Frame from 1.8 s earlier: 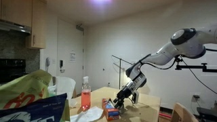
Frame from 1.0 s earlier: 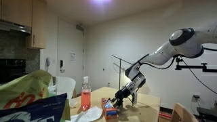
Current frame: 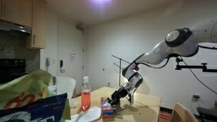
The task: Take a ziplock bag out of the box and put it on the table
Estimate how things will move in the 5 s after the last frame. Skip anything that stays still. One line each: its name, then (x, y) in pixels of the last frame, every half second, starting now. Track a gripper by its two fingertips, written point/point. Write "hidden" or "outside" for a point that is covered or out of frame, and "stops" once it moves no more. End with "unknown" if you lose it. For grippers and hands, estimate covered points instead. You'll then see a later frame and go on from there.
orange ziplock box: (107, 108) (107, 109) (107, 109) (109, 109) (115, 105) (125, 94) (140, 98) (135, 93) (123, 84) (118, 90) (114, 97)
clear ziplock bag with blue seal: (107, 104) (107, 104) (107, 104) (109, 104) (115, 99) (125, 89) (140, 93) (136, 87) (124, 79) (118, 86) (115, 92)
gripper: (110, 107)/(109, 103) (109, 106)/(109, 105) (108, 105)/(108, 105) (109, 103)/(109, 103) (116, 99)/(116, 99) (124, 85)/(124, 85) (141, 89)/(141, 89) (138, 86)/(138, 86) (126, 75)/(126, 75) (118, 84)/(118, 84) (116, 88)/(116, 88)

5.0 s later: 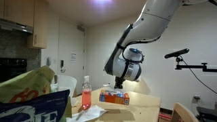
orange ziplock box: (114, 97) (99, 91) (103, 87) (114, 91) (119, 84) (112, 91) (112, 91) (119, 88) (124, 91) (121, 98) (118, 97)
clear ziplock bag with blue seal: (115, 92) (98, 84) (103, 81) (114, 85) (119, 80) (112, 85) (112, 85) (119, 83) (123, 85) (120, 92) (117, 91)
gripper: (116, 88)/(116, 88) (101, 80)/(101, 80) (107, 78)/(107, 78) (117, 82)/(117, 82) (123, 76)/(123, 76) (114, 81)/(114, 81) (112, 83)/(112, 83) (125, 75)/(125, 75) (124, 81)/(124, 82) (122, 86)/(122, 86) (111, 69)/(111, 69)

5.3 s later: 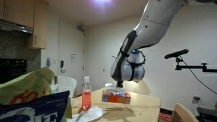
orange ziplock box: (116, 97) (115, 96) (113, 92) (113, 92) (108, 94) (103, 82) (108, 86) (115, 98) (107, 76) (106, 79) (118, 99)
clear ziplock bag with blue seal: (115, 90) (115, 90) (112, 85) (111, 85) (108, 87) (102, 74) (106, 78) (113, 90) (105, 68) (106, 71) (115, 91)
gripper: (118, 86)/(118, 86) (118, 89)/(118, 89) (110, 66)/(110, 66) (114, 79)/(114, 79) (111, 81)/(111, 81) (106, 66)/(106, 66) (111, 72)/(110, 73) (116, 84)/(116, 85) (109, 62)/(109, 62) (109, 63)/(109, 63) (118, 84)/(118, 84)

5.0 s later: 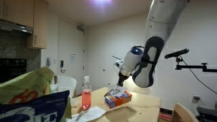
orange ziplock box: (118, 99) (115, 99) (116, 103) (115, 99) (115, 99) (117, 106) (118, 107) (119, 107) (120, 106) (121, 105) (123, 104)
clear ziplock bag with blue seal: (115, 91) (113, 91) (115, 95) (114, 92) (114, 93) (117, 100) (118, 101) (119, 101) (121, 100) (121, 95) (121, 89)
gripper: (118, 84)/(118, 84) (117, 85)/(117, 85) (117, 86)/(117, 86) (117, 88)/(117, 88) (114, 77)/(114, 77) (119, 96)/(119, 96) (119, 98)/(119, 98) (118, 95)/(118, 95) (122, 93)/(122, 93) (125, 89)/(125, 89) (126, 80)/(126, 80)

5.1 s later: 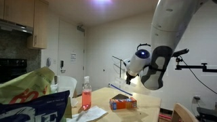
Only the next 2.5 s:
clear ziplock bag with blue seal: (121, 87) (119, 99) (107, 110) (108, 112) stops
gripper: (127, 81)/(127, 81) (122, 95)/(122, 95) (114, 111)/(114, 111) (115, 115)/(117, 118) (113, 105)/(119, 114) (113, 86)/(117, 97)

